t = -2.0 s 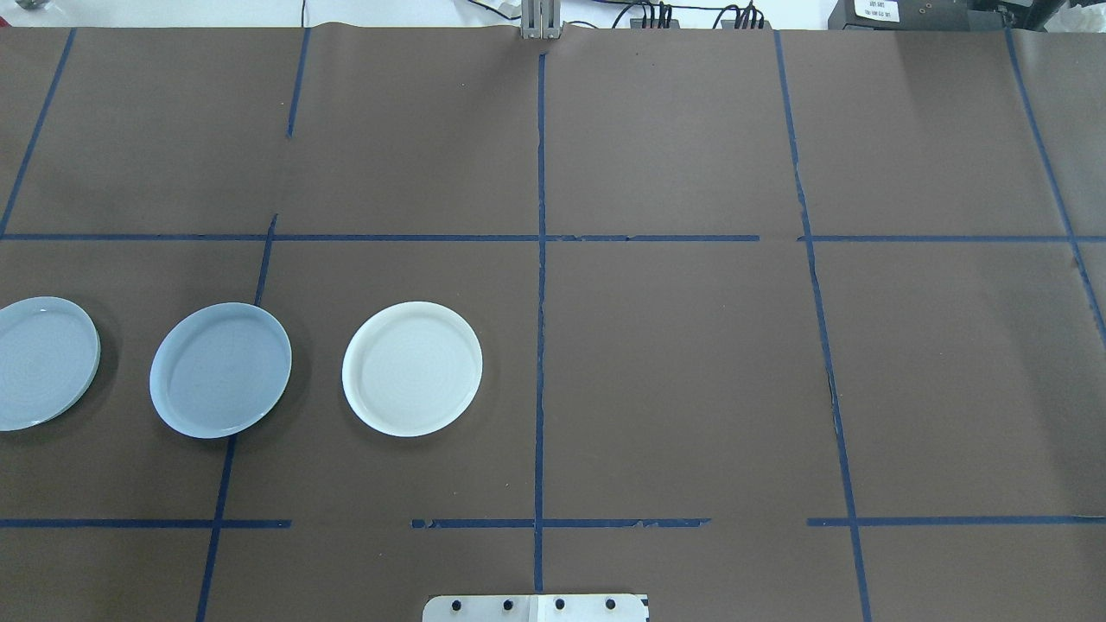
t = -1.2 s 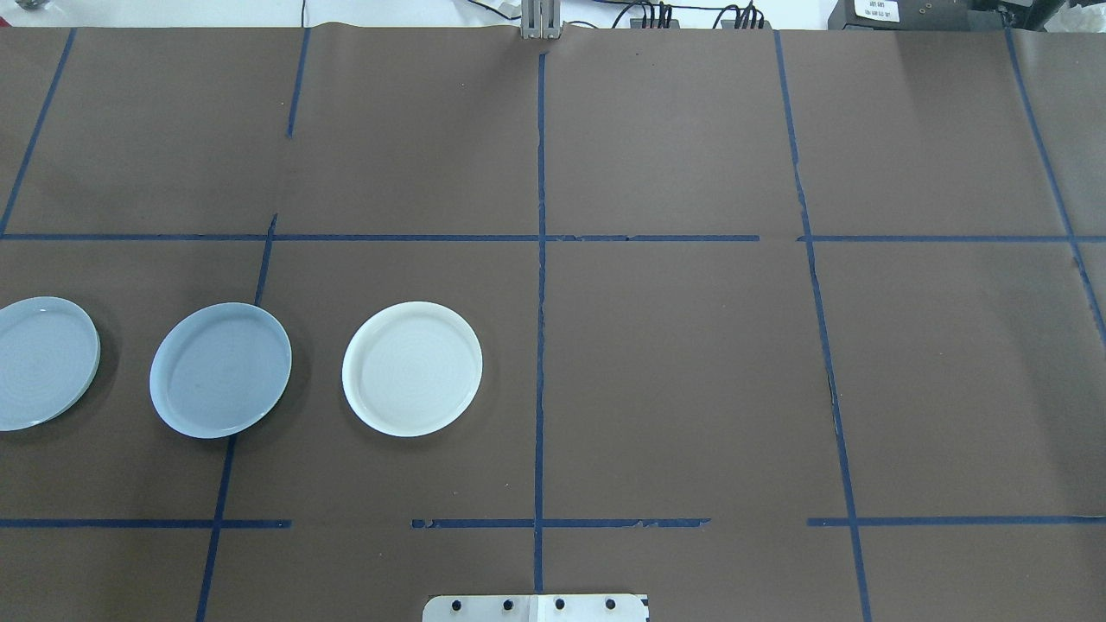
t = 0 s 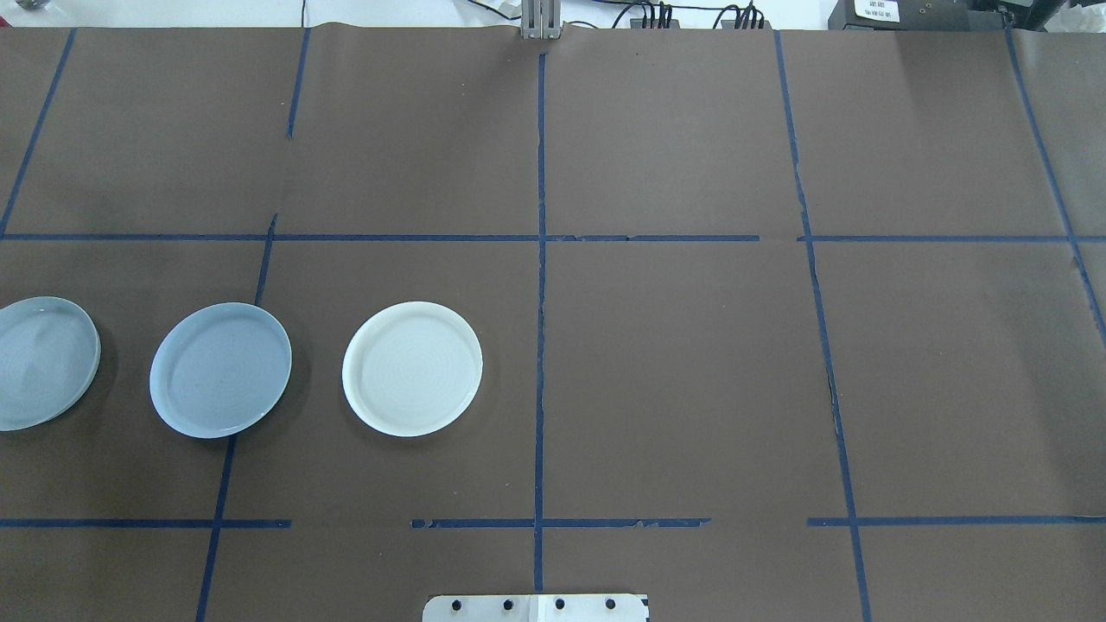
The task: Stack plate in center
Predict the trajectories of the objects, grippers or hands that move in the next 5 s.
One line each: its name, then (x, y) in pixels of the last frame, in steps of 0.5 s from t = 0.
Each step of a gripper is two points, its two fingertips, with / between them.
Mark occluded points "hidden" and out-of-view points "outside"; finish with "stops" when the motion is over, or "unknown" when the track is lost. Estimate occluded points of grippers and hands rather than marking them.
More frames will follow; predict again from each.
light blue plate: (24, 363) (24, 363) (25, 363) (28, 368) (54, 357) (92, 345) (132, 336) (168, 351) (195, 365) (213, 369) (221, 369)
gripper: outside outside outside outside (7, 337)/(2, 346) (31, 335)/(26, 343) (69, 331)/(64, 340) (105, 348)/(100, 357) (133, 362)/(128, 371) (147, 368)/(141, 377) (174, 356)/(152, 368)

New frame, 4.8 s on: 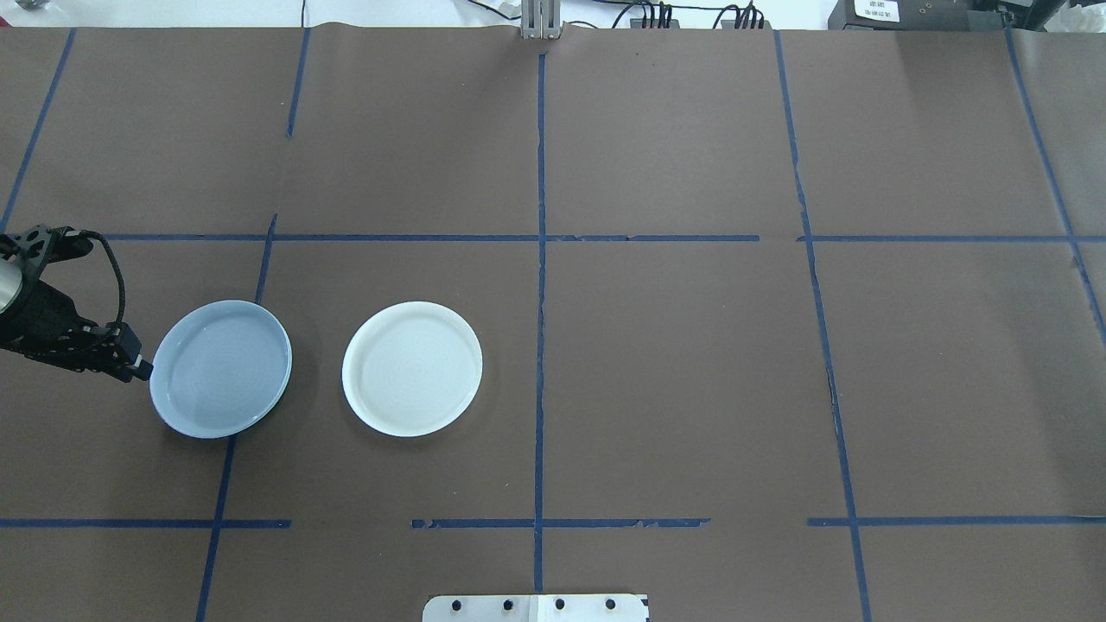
white plate: (411, 368) (411, 368) (411, 368) (411, 368) (411, 368) (414, 369) (410, 368) (337, 354) (225, 334) (208, 343) (210, 359)
gripper: (152, 370)/(145, 378) (201, 340)/(160, 355) (275, 331)/(212, 352) (357, 356)/(294, 380) (372, 374)/(325, 393) (360, 387)/(346, 393) (347, 382)/(340, 387) (270, 359)/(263, 365) (163, 327)/(156, 336) (147, 336)/(141, 343) (143, 341)/(128, 347)

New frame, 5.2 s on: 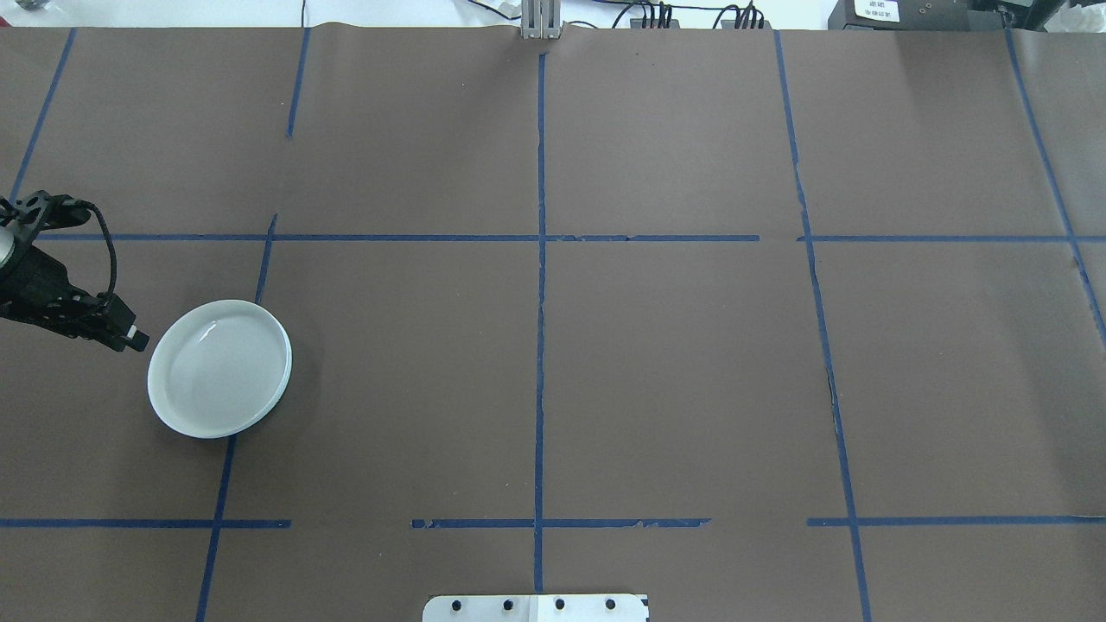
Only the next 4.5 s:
gripper: (147, 342)/(124, 347) (149, 337)/(96, 343) (69, 305)/(31, 311) outside outside outside outside outside outside outside

